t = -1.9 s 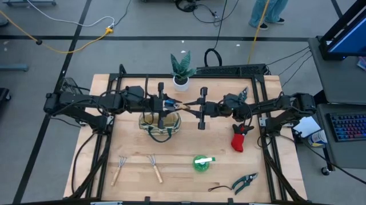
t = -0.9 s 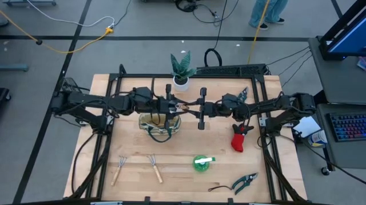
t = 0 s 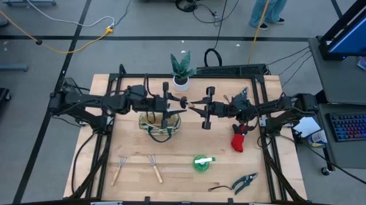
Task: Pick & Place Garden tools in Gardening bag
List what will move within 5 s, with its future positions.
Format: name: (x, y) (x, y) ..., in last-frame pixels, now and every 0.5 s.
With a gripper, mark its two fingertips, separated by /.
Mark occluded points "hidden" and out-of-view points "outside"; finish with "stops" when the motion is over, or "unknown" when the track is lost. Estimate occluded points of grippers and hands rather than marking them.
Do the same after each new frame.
wooden-handled hand trowel: (185, 104) (185, 104) (186, 104) (187, 105) (187, 104) (182, 102) (176, 103) (172, 105) (167, 107) (164, 110) (162, 113)
robot's left gripper: (187, 102)/(187, 111) (191, 102)/(191, 110) (191, 104)/(191, 108) (191, 103)/(191, 106) (189, 102)/(189, 106) (182, 100)/(183, 103) (175, 102)/(176, 105) (171, 104)/(171, 108) (165, 108)/(165, 111) (161, 110)/(161, 113) (158, 114)/(159, 117)

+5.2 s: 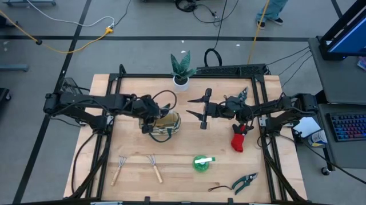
robot's left gripper: (157, 115)/(157, 118) (156, 119)/(156, 122) (155, 123)/(155, 126) (156, 124)/(156, 127) (157, 125)/(157, 128) (157, 125)/(157, 128) (158, 124)/(158, 127) (159, 122)/(158, 127) stops

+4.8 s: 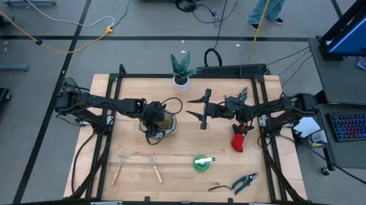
robot's left gripper: (160, 122)/(159, 128) (160, 121)/(160, 127) (160, 119)/(160, 125) (157, 120)/(157, 126) (153, 119)/(153, 125) (147, 123)/(147, 129) (142, 128)/(143, 134) (134, 135)/(136, 141) (130, 142)/(133, 147) (123, 148)/(127, 153) (117, 153)/(122, 157)

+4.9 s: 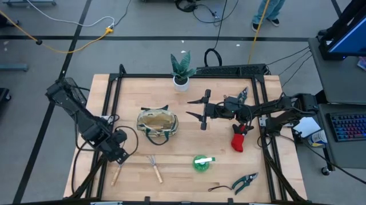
wooden-handled hand rake: (118, 170) (118, 170) (118, 170) hidden hidden hidden hidden hidden hidden hidden (135, 155)
robot's left gripper: (118, 152)/(122, 156) (112, 159)/(117, 163) (112, 167)/(117, 171) (113, 168)/(117, 172) (114, 169)/(119, 173) (116, 168)/(120, 172) (117, 169)/(119, 171) (121, 167)/(123, 169) (125, 165)/(127, 166) (129, 161)/(130, 163) (134, 156)/(135, 158)

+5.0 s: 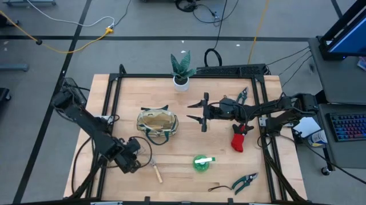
wooden-handled hand rake: (135, 155) (139, 150) (143, 144) (148, 136) (152, 128) (154, 121) (157, 114) (157, 110) (157, 111) stops
robot's left gripper: (134, 156)/(135, 158) (138, 151)/(139, 153) (145, 146)/(145, 149) (149, 140)/(149, 142) (151, 134)/(151, 136) (152, 124)/(152, 126) (157, 119)/(157, 122) (158, 113)/(158, 116) stops

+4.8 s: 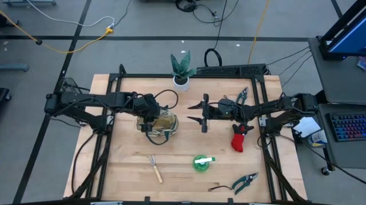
robot's left gripper: (158, 115)/(158, 118) (158, 117)/(158, 119) (157, 119)/(157, 122) (157, 121)/(157, 124) (157, 123)/(157, 125) (156, 125)/(156, 127) (157, 124)/(156, 127) (157, 123)/(156, 128) (157, 123)/(156, 128) (157, 122)/(157, 127) (157, 119)/(157, 124)

